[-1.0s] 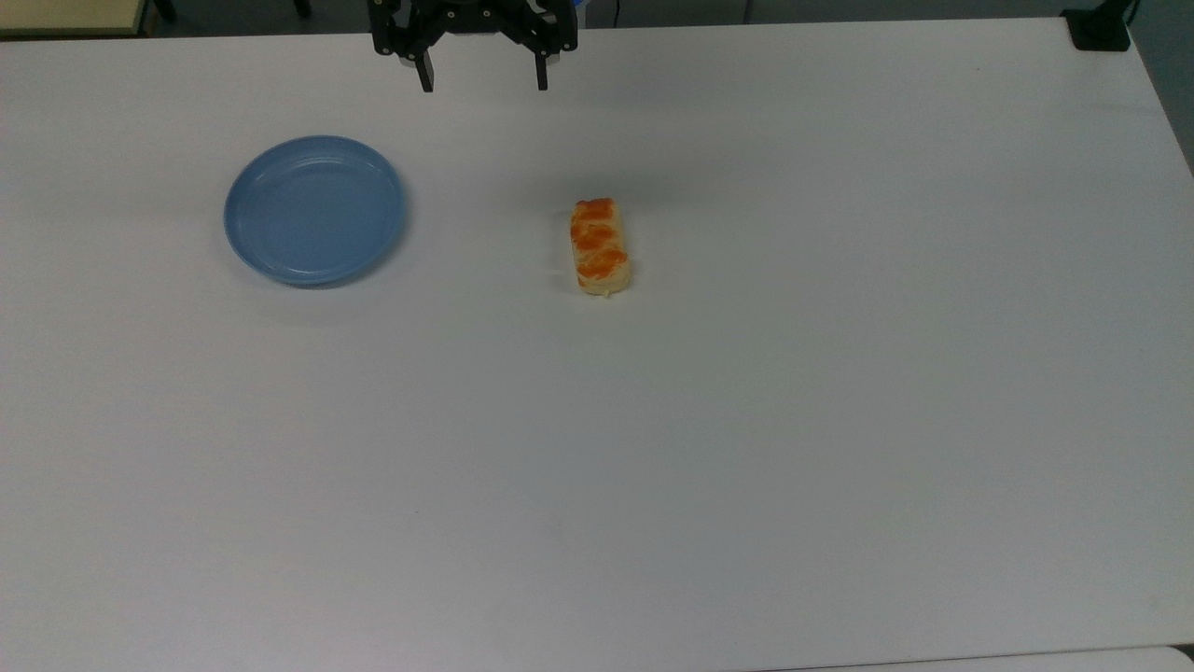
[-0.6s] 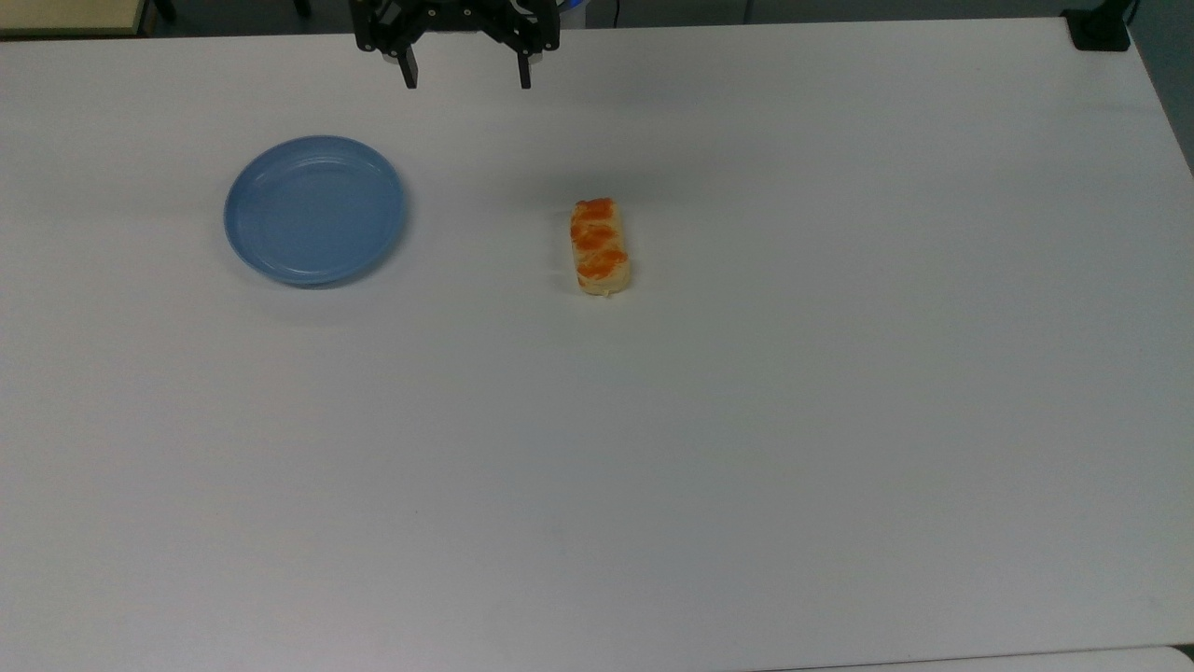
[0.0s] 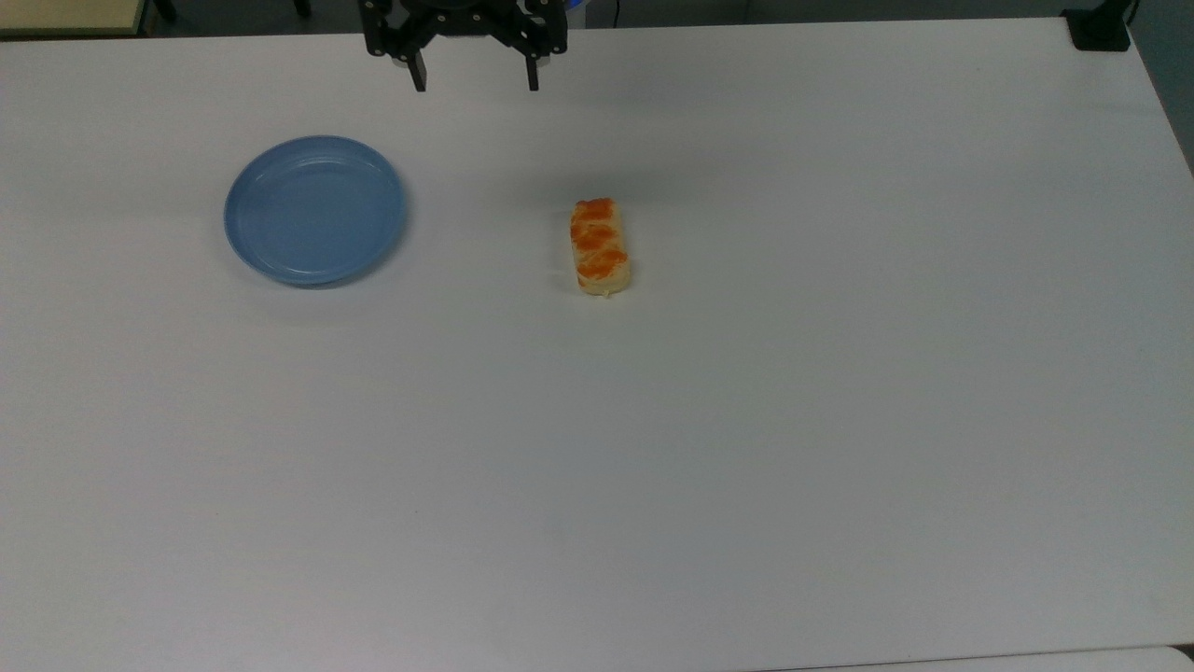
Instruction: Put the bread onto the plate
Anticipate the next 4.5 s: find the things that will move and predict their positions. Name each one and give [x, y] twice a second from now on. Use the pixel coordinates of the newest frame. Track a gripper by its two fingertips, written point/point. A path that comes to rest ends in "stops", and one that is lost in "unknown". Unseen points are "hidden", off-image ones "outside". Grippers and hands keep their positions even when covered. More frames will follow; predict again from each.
bread: [601, 248] [601, 248] [601, 248] [601, 248] [578, 202] [414, 125] [291, 140] [319, 214] stops
gripper: [432, 85]/[538, 86] [535, 137]/[628, 130] [554, 225]/[634, 221] [560, 260]/[631, 257] [569, 245]/[597, 246] [432, 86]/[451, 86] [237, 141]/[256, 143] [292, 219]/[337, 219] [269, 212]/[356, 213] [343, 113]/[448, 125]

